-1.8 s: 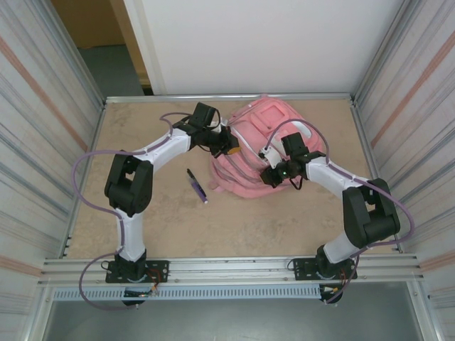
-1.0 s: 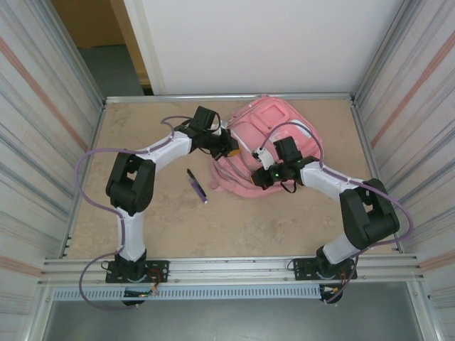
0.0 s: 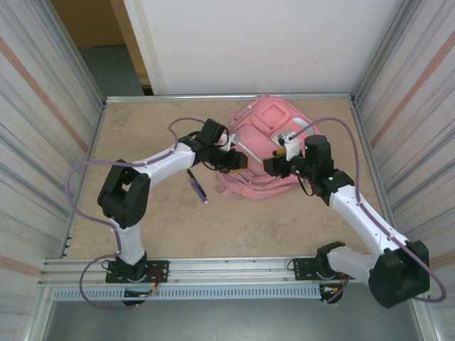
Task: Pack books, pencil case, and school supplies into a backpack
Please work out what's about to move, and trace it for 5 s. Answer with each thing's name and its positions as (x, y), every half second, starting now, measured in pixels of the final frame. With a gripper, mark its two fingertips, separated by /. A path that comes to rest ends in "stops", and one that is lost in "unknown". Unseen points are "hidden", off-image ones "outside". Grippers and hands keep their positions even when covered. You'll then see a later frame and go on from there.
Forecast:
pink backpack: (270, 147) (270, 147) (270, 147) (270, 147) (270, 147) (271, 149) (272, 151) (272, 152) (261, 168) (258, 171) (257, 170)
robot's left gripper: (245, 168)/(251, 166) (247, 178)/(256, 179) (253, 176)/(261, 179) (258, 178)/(258, 179) (259, 177)/(259, 177) (262, 177)/(262, 177) (253, 172)/(253, 172) (255, 170)/(255, 170) (284, 196)/(284, 196) (283, 196)/(283, 196) (280, 196)/(280, 196)
robot's right gripper: (262, 160)/(272, 154) (273, 159)/(285, 155) (273, 162)/(285, 158) (275, 163)/(287, 160) (282, 152)/(297, 169) (268, 168)/(273, 179) (266, 169)/(267, 170) (287, 161)/(288, 162) (286, 155)/(297, 163) (289, 172)/(299, 184) (283, 186)/(283, 187)

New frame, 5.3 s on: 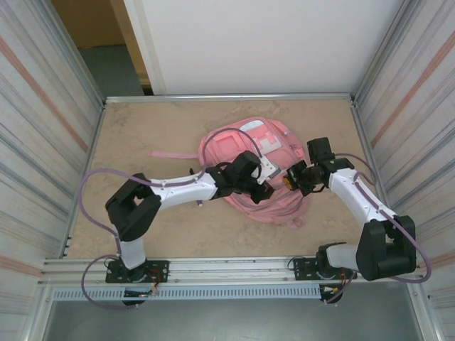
robot's left gripper: (275, 191)/(275, 191) (256, 201)/(256, 201) (241, 182)/(241, 182) (226, 170)/(233, 174) (187, 170)/(207, 173) (174, 189)/(196, 185) (175, 191)/(196, 188) (178, 192)/(195, 189) (186, 195)/(202, 192) (189, 192)/(197, 190) (190, 192)/(192, 191)
robot's right gripper: (285, 182)/(285, 182) (292, 180)/(292, 180) (287, 177)/(288, 177) (279, 175)/(283, 180) (273, 172)/(279, 178) (264, 167)/(268, 172) (256, 158)/(257, 158) (254, 156)/(254, 157) (265, 175)/(267, 177) (266, 175)/(271, 179) (265, 164)/(276, 171)

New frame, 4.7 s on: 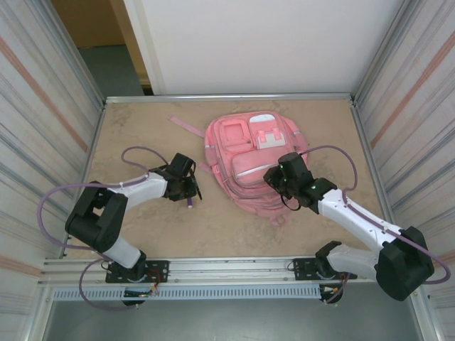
purple marker: (188, 192) (196, 183) (211, 182) (228, 186) (236, 182) (258, 178) (289, 180) hidden hidden hidden (277, 160)
robot's left gripper: (189, 192)/(194, 191) (190, 193)/(193, 193) (215, 179)/(216, 179) (231, 185)/(232, 185) (233, 182)/(235, 183) (236, 182)/(245, 192) (248, 177)/(256, 193) (255, 178)/(256, 178) (265, 166)/(265, 166) (267, 167)/(267, 167) (259, 163)/(260, 163)
robot's right gripper: (267, 176)/(271, 180) (264, 157)/(277, 163) (230, 170)/(241, 173) (223, 165)/(231, 169) (227, 170)/(230, 172) (270, 154)/(272, 156) (308, 164)/(310, 166) (303, 167)/(305, 170) (286, 174)/(287, 177) (281, 167)/(282, 176) (289, 160)/(292, 171)

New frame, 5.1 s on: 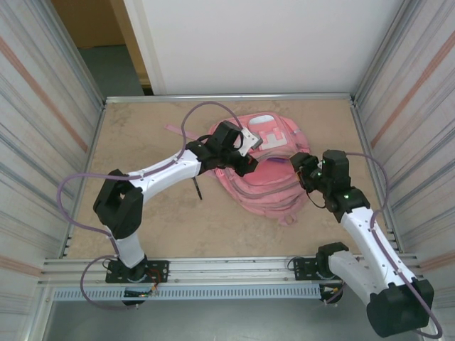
black pen: (196, 184) (196, 184) (196, 184) (196, 184) (209, 189) (231, 186) (245, 184) (273, 179) (300, 175) (303, 176) (290, 182)
robot's left gripper: (259, 164)/(259, 164) (238, 161)/(248, 167) (195, 177)/(204, 176) (198, 182)/(200, 182) (214, 181)/(214, 181) (235, 184)/(235, 184) (237, 183)/(237, 183) (237, 183)/(247, 186) (253, 175)/(265, 191) (263, 179)/(266, 184) (259, 165)/(259, 165)
robot's right gripper: (290, 159)/(294, 169) (289, 156)/(299, 161) (281, 154)/(292, 160) (276, 153)/(287, 159) (243, 164)/(253, 169) (229, 164)/(236, 169) (228, 168)/(232, 170) (259, 154)/(261, 156) (319, 157)/(320, 159) (318, 162)/(319, 164) (312, 173)/(312, 175)

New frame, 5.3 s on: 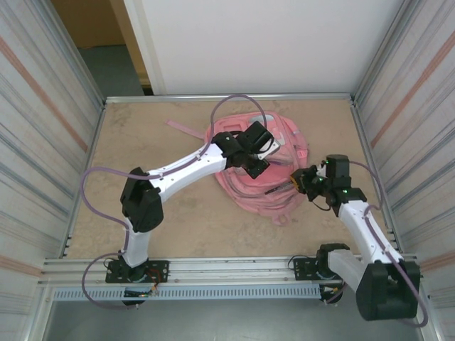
pink backpack: (258, 163) (259, 164) (261, 165) (263, 168) (265, 171) (267, 173) (265, 170) (260, 170) stops
black pen: (282, 185) (276, 180) (271, 174) (274, 172) (281, 171) (279, 173) (273, 171) hidden hidden hidden hidden
robot's left gripper: (262, 164)/(262, 165) (268, 165)/(268, 165) (268, 165)/(268, 165) (272, 167)/(272, 168) (276, 167)/(276, 167) (276, 169)/(276, 169) (276, 168)/(276, 169) (270, 167)/(270, 167) (268, 169)/(268, 169) (243, 175)/(253, 178) (240, 183)/(251, 182)
robot's right gripper: (290, 176)/(291, 178) (281, 163)/(284, 172) (278, 170)/(281, 176) (275, 168)/(278, 172) (290, 163)/(292, 167) (288, 164)/(290, 165) (281, 159)/(290, 161) (270, 161)/(275, 161) (302, 163)/(317, 169) (297, 167)/(310, 173) (275, 174)/(289, 176)

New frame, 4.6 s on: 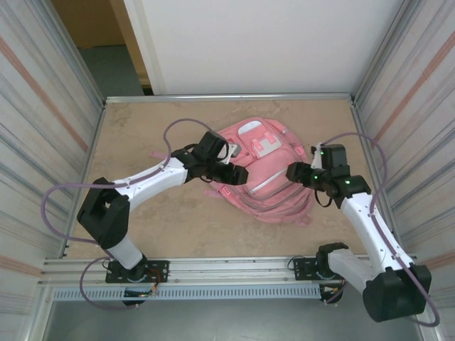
pink backpack: (260, 170) (260, 170) (255, 166) (238, 159) (237, 159) (237, 158) (237, 157) (234, 155) (237, 159) (235, 160) (232, 160)
robot's left gripper: (238, 177)/(249, 179) (242, 184)/(252, 183) (240, 179)/(240, 179) (229, 176)/(229, 175) (229, 174)/(229, 174) (233, 173)/(233, 173) (230, 172)/(230, 172) (225, 168)/(225, 168) (202, 161)/(210, 153) (211, 182)/(214, 179) (204, 175)/(204, 175)
robot's right gripper: (289, 171)/(303, 175) (274, 178)/(288, 180) (264, 177)/(277, 179) (250, 151)/(263, 152) (238, 199)/(251, 199) (230, 190)/(239, 190) (240, 191)/(240, 191) (255, 188)/(255, 188) (217, 188)/(217, 188) (212, 195)/(212, 195) (231, 191)/(232, 191)

